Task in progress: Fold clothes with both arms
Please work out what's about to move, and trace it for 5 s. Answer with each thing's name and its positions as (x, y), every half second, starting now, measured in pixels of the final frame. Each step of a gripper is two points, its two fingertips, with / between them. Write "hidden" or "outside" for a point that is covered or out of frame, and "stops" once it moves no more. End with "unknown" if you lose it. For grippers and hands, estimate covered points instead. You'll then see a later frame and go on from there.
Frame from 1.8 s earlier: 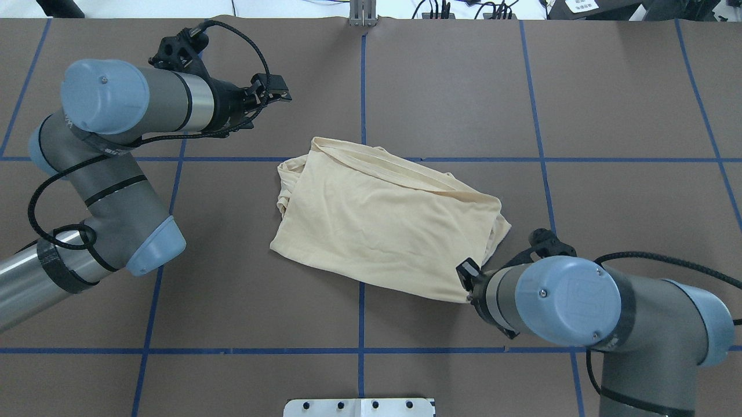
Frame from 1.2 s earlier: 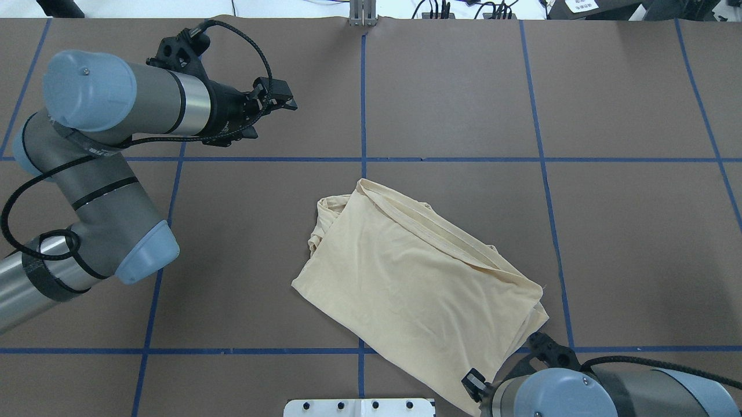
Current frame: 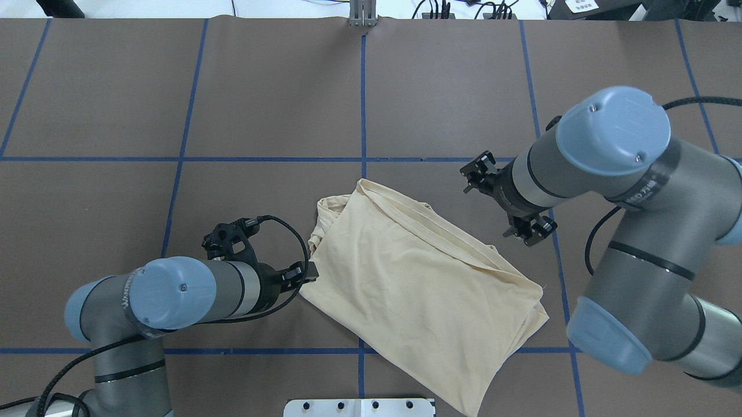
cream shirt: (423, 290) (423, 290) (423, 290) (423, 290) (423, 290) (423, 290) (423, 290) (422, 288) (409, 278) (349, 232) (339, 217)
robot's left gripper: (274, 290)/(312, 273) (283, 297)/(315, 284) (289, 289)/(317, 277) (292, 287)/(316, 277) (291, 287)/(315, 277) (291, 287)/(313, 278) (291, 286)/(310, 278) (299, 280)/(299, 280) (282, 213)/(283, 213) (287, 116)/(288, 115) (268, 103)/(295, 93)
robot's right gripper: (469, 194)/(505, 234) (459, 157)/(492, 194) (459, 155)/(492, 191) (460, 157)/(493, 192) (461, 158)/(493, 193) (461, 158)/(493, 193) (461, 158)/(493, 193) (461, 158)/(493, 193) (459, 157)/(491, 193) (442, 161)/(474, 196) (391, 197)/(422, 232)

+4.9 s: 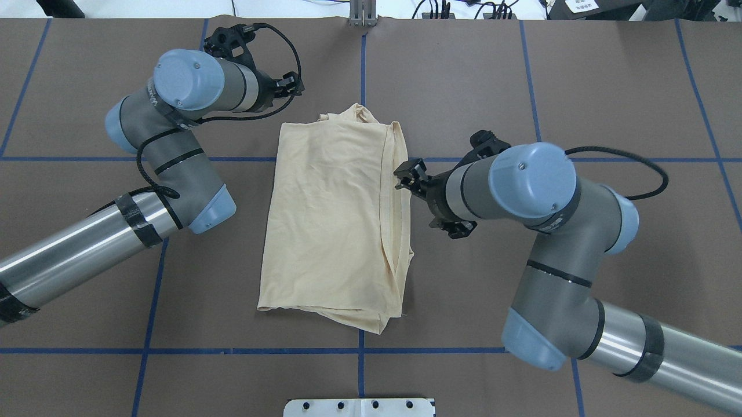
robot's left gripper: (271, 102)/(297, 93) (247, 107)/(275, 96) (242, 108)/(269, 97) (240, 109)/(268, 97) (240, 109)/(268, 97) (240, 109)/(268, 96) (239, 110)/(267, 97) (237, 111)/(265, 98) (236, 112)/(263, 99) (233, 118)/(260, 105) (252, 192)/(276, 173)
robot's right gripper: (399, 189)/(430, 223) (373, 246)/(394, 287) (370, 276)/(384, 321) (362, 284)/(374, 327) (364, 285)/(376, 329) (367, 289)/(379, 333) (367, 300)/(380, 344) (369, 303)/(381, 341) (374, 318)/(376, 323) (382, 320)/(382, 321) (390, 325)/(390, 326)

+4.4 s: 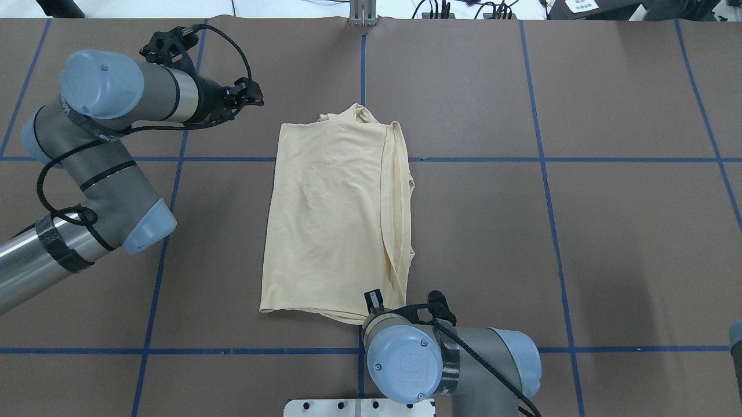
cream shirt: (340, 219) (343, 223) (347, 227) (347, 227) (347, 227) (347, 227) (347, 227) (347, 227) (349, 232) (350, 229) (350, 204)
robot's left gripper: (234, 115)/(261, 102) (245, 161)/(270, 144) (268, 284)/(290, 263) (264, 324)/(284, 304) (266, 332)/(285, 313) (269, 332)/(287, 315) (271, 332)/(285, 318) (279, 328)/(280, 327) (284, 328)/(284, 328) (284, 323)/(284, 323) (276, 226)/(276, 225)
robot's right gripper: (378, 320)/(379, 321) (389, 322)/(390, 323) (390, 329)/(391, 330) (390, 329)/(391, 330) (391, 330)/(391, 331) (391, 329)/(391, 330) (392, 329)/(392, 330) (392, 329)/(392, 330) (395, 331)/(396, 333) (404, 299)/(404, 300) (400, 197)/(401, 198)

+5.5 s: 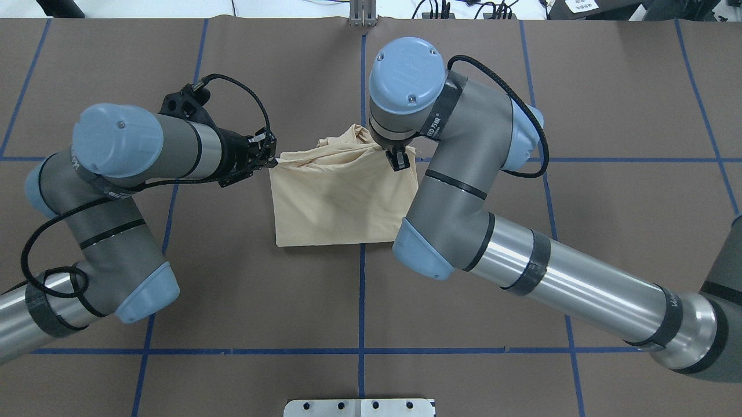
cream shirt: (345, 192) (343, 175) (341, 172) stops
robot's left gripper: (273, 159)/(273, 159) (273, 131)/(273, 131) (250, 113)/(268, 101) (219, 95)/(254, 79) (111, 75)/(149, 79) outside outside outside outside outside outside
robot's right gripper: (387, 143)/(387, 144) (385, 119)/(385, 120) (383, 73)/(396, 96) (421, 40)/(451, 70) (589, 35)/(632, 46) (737, 46)/outside outside outside outside outside outside

